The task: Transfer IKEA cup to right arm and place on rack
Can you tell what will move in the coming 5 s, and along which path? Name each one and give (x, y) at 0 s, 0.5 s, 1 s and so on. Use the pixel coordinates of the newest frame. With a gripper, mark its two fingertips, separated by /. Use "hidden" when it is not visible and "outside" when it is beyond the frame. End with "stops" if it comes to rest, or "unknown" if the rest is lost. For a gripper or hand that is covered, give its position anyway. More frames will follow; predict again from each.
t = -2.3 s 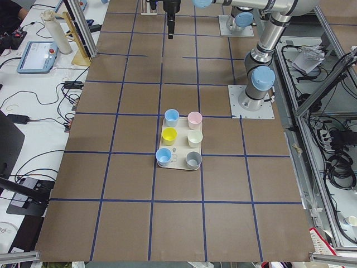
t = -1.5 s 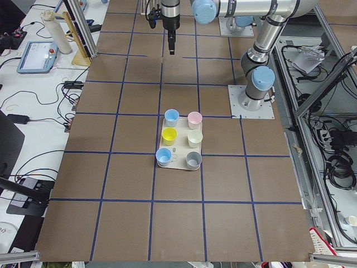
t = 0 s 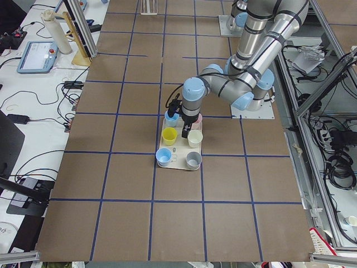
cream plastic cup: (195, 138) (195, 138) (195, 138) (195, 138) (194, 138) (194, 133) (193, 117) (185, 87) (177, 57) (172, 32) (171, 20)
black robot gripper: (184, 138)/(187, 132) (185, 141)/(189, 135) (186, 144)/(191, 138) (188, 147)/(192, 140) (188, 147)/(192, 141) (189, 143)/(192, 138) (188, 127)/(191, 123) (182, 96)/(186, 92) (176, 64)/(181, 61) (172, 38)/(178, 36) (171, 27)/(178, 26)

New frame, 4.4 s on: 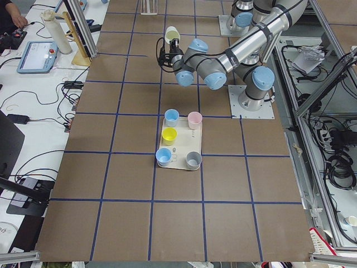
cream plastic cup: (172, 35) (171, 23) (171, 14) (174, 13) (178, 10) (181, 7) stops
black robot gripper: (172, 41)/(178, 39) (171, 30)/(178, 29) (171, 21)/(178, 21) (174, 20)/(181, 20) (177, 16)/(184, 17) (180, 13)/(186, 14) (180, 11)/(186, 13) (179, 10)/(186, 12) stops

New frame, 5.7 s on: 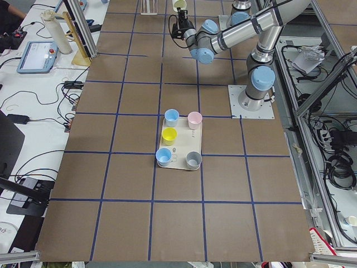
black robot gripper: (178, 8)/(186, 11) (178, 5)/(185, 7) (177, 4)/(183, 5) (169, 6)/(174, 6) (162, 9)/(166, 8) (165, 29)/(168, 28) (168, 48)/(170, 46) (168, 48)/(171, 46) (172, 45)/(174, 42) (172, 43)/(173, 40) (170, 42)/(171, 40)

